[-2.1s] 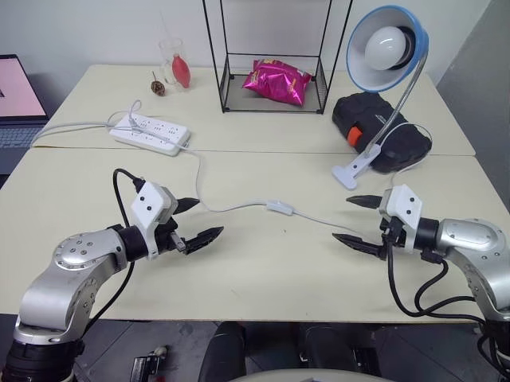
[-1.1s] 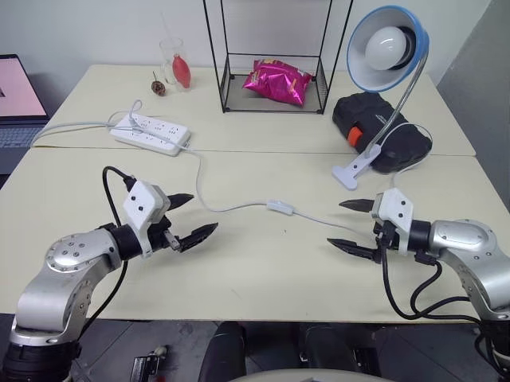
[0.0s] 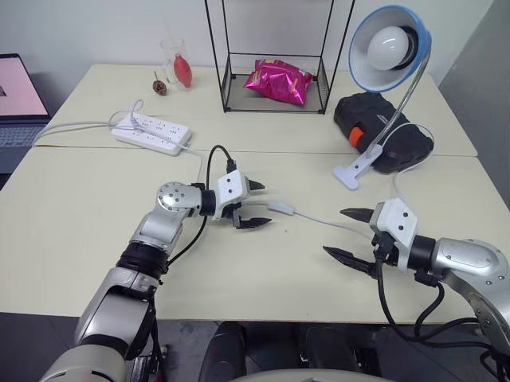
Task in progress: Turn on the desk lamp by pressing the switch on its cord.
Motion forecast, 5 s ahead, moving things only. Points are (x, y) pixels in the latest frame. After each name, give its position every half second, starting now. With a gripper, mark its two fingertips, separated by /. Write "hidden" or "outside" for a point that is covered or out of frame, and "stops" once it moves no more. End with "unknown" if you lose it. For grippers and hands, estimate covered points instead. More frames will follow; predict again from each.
white inline cord switch: (280, 208) (280, 208) (281, 205) (284, 196) (287, 188) (290, 183) (295, 180) stops
left gripper: (265, 187)/(272, 220) (272, 194)/(276, 215) (274, 199)/(277, 210) (277, 192)/(279, 200) (280, 180)/(281, 189) (283, 171)/(281, 179) (287, 167)/(286, 176) stops
right gripper: (339, 212)/(323, 247) (339, 213)/(321, 248) (337, 214)/(320, 249) (336, 214)/(319, 249) (330, 201)/(312, 237) (320, 180)/(301, 219) (308, 167)/(294, 203) (295, 162)/(285, 195) (293, 165)/(287, 189) (291, 168)/(289, 184) (289, 168)/(289, 183)

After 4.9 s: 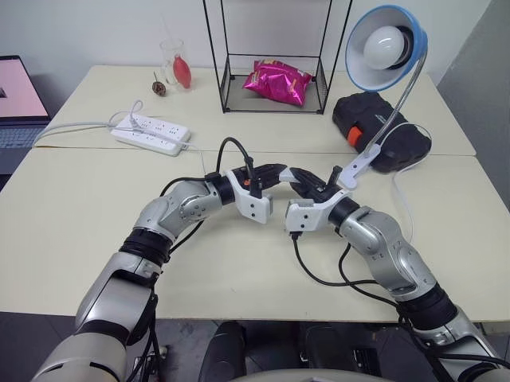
right gripper: (289, 168)/(289, 182) (290, 169)/(289, 184) (292, 167)/(288, 184) (290, 169)/(288, 183) (289, 173)/(288, 185) (293, 172)/(289, 190) (295, 171)/(290, 191) (292, 170)/(287, 190) (289, 174)/(288, 186) (294, 177)/(291, 193) (302, 179)/(296, 205)

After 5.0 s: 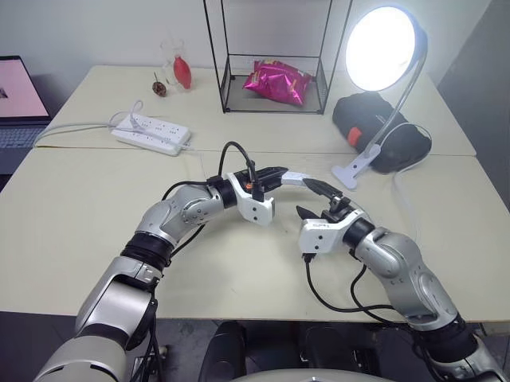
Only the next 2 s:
white inline cord switch: (296, 179) (293, 181) (292, 189) (291, 197) (291, 197)
left gripper: (288, 169)/(287, 177) (284, 171)/(283, 179) (284, 179)/(283, 188) (285, 188)/(284, 203) (264, 177)/(272, 212)
right gripper: (302, 179)/(296, 205) (314, 184)/(304, 212) (323, 185)/(312, 213) (325, 181)/(312, 209) (327, 179)/(313, 208)

